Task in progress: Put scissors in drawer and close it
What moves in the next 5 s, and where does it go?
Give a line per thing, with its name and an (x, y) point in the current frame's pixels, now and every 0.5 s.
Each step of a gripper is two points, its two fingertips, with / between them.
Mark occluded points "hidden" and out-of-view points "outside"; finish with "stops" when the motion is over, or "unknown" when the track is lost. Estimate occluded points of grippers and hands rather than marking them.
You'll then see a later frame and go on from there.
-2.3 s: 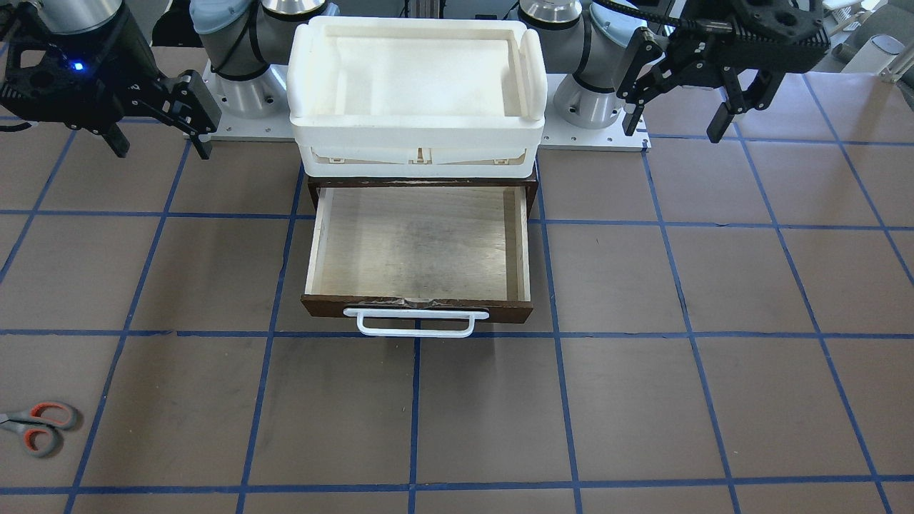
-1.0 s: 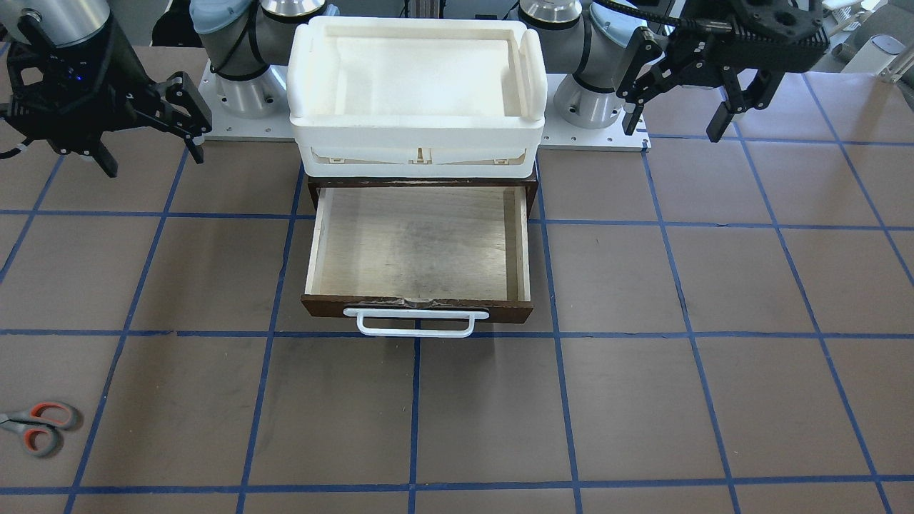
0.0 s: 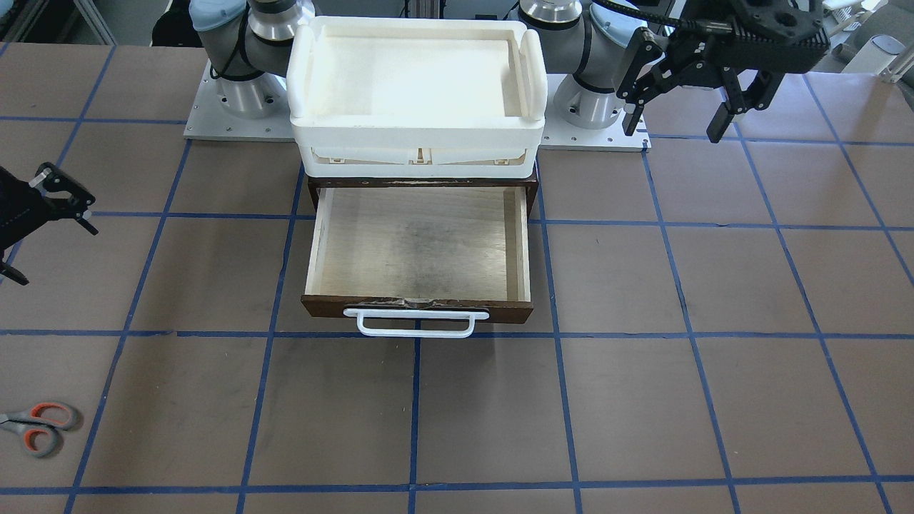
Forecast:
left gripper: (26, 283)/(96, 233) (7, 342)/(53, 295) (0, 380)/(28, 334) (0, 407)/(13, 359) (0, 424)/(9, 377) (0, 430)/(18, 386) (0, 435)/(28, 395) (0, 434)/(28, 396) (0, 433)/(27, 397) outside outside

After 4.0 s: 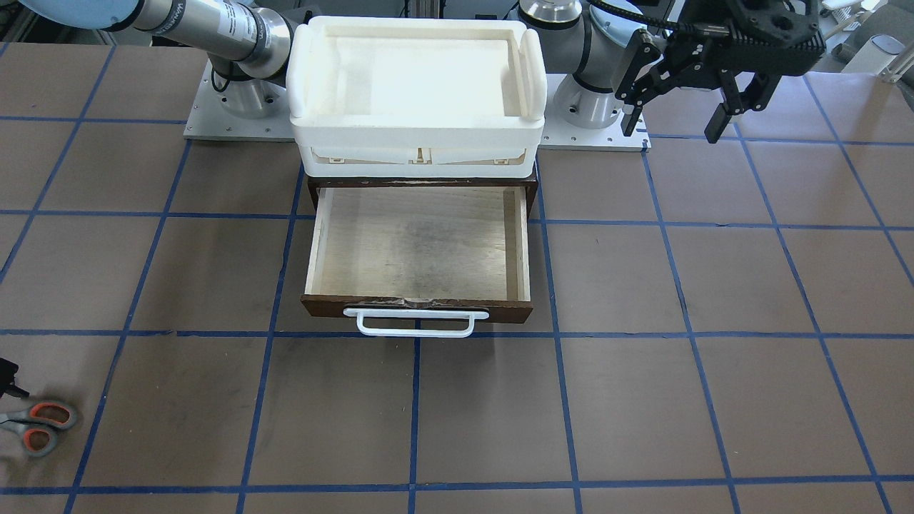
scissors with orange and grey handles: (20, 425) (17, 418) (14, 411) (11, 404) (112, 354) (214, 304) (306, 262) (365, 249) (401, 246) (422, 248) (429, 260)
left gripper: (0, 433)/(27, 397) outside outside outside outside outside (276, 276)/(283, 266) (343, 259)/(348, 248) (386, 255)/(390, 243) (413, 260)/(416, 247) (423, 269)/(425, 257)
right gripper: (626, 136)/(710, 143) (626, 136)/(711, 143) (627, 137)/(712, 144) (628, 137)/(713, 144) (631, 142)/(715, 149) (634, 147)/(718, 154) (634, 153)/(718, 159) (628, 159)/(710, 165) (625, 164)/(706, 169) stops

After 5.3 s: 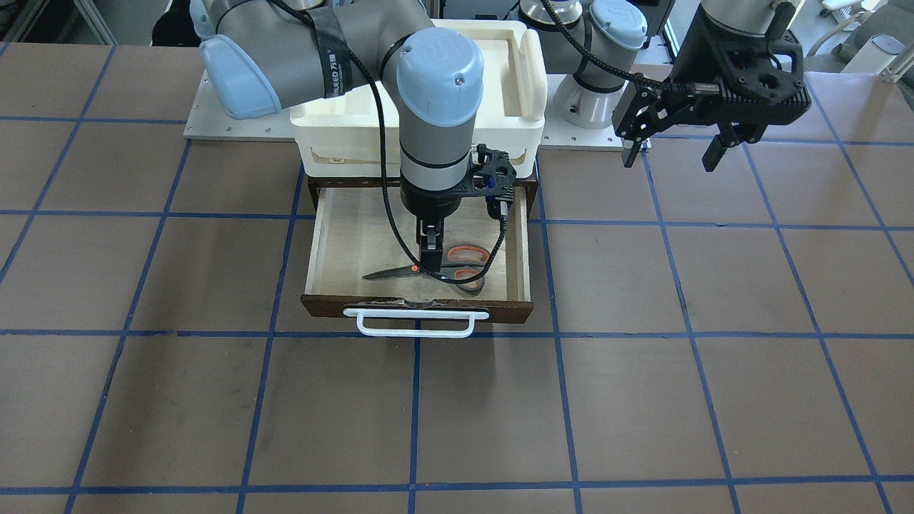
left gripper: (430, 276)/(431, 264) (342, 272)/(373, 262) (255, 269)/(314, 259) (167, 266)/(255, 257) (123, 245)/(213, 242) (116, 224)/(205, 222) (114, 202)/(202, 202) (112, 184)/(199, 185) (116, 180)/(202, 184) (119, 176)/(204, 182) (121, 174)/(205, 182)
right gripper: (627, 167)/(708, 171) (571, 215)/(654, 219) (516, 264)/(599, 267) (461, 312)/(545, 315) (426, 372)/(509, 375) (414, 380)/(493, 383) (405, 381)/(478, 384) (396, 380)/(464, 383) (389, 365)/(457, 366) (381, 349)/(450, 350) (378, 328)/(446, 328)

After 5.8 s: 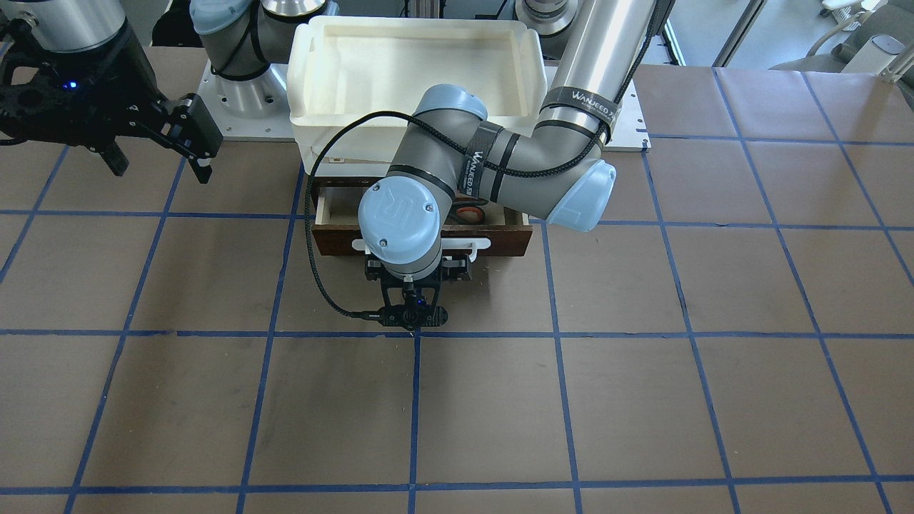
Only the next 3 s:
right gripper: (383, 283)/(448, 283) (387, 261)/(451, 261) (392, 240)/(457, 240) (415, 224)/(489, 226) (439, 204)/(522, 207) (476, 163)/(562, 168) (571, 164)/(658, 166)

